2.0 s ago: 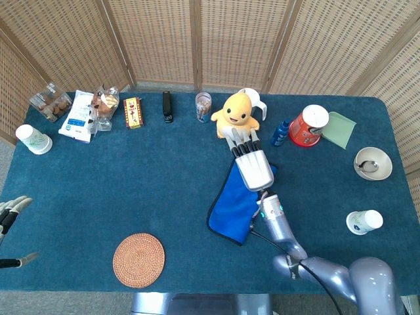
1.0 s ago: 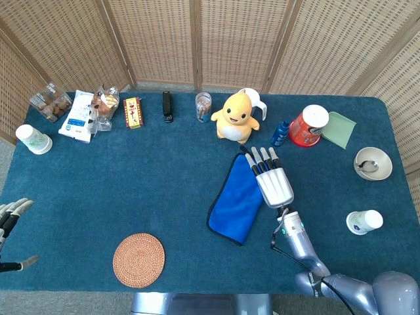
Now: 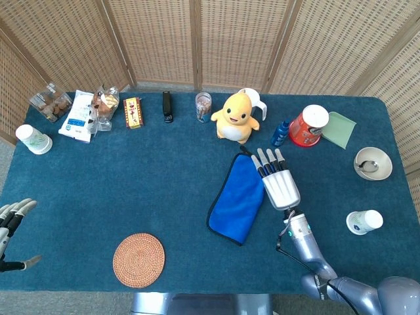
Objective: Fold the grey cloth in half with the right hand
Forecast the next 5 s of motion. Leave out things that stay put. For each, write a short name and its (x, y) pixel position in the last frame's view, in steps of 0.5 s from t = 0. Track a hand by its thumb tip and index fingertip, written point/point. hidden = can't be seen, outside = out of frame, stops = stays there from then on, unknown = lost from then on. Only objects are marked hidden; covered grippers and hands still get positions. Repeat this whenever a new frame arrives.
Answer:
right robot hand: (270, 184)/(252, 156) (266, 185)/(249, 158) (263, 185)/(245, 158) (258, 184)/(239, 157) (256, 186)/(238, 159) (262, 183)/(245, 155) (266, 182)/(249, 153) (265, 183)/(248, 155) (268, 181)/(251, 152) (274, 183)/(256, 150) (291, 199)/(284, 161)

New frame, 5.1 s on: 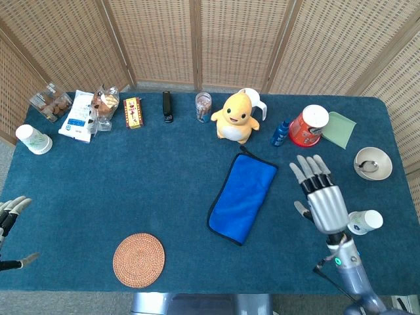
right robot hand: (295, 202)/(291, 163) (340, 238)/(352, 194) (351, 247)/(366, 201) (360, 243)/(383, 201) stops

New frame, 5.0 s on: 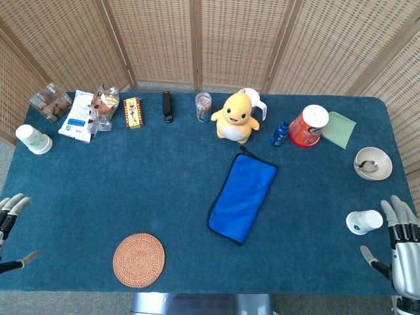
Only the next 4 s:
right robot hand: (362, 246)/(383, 201) (362, 246)/(382, 201) (364, 243)/(371, 216) (362, 252)/(369, 209) stops

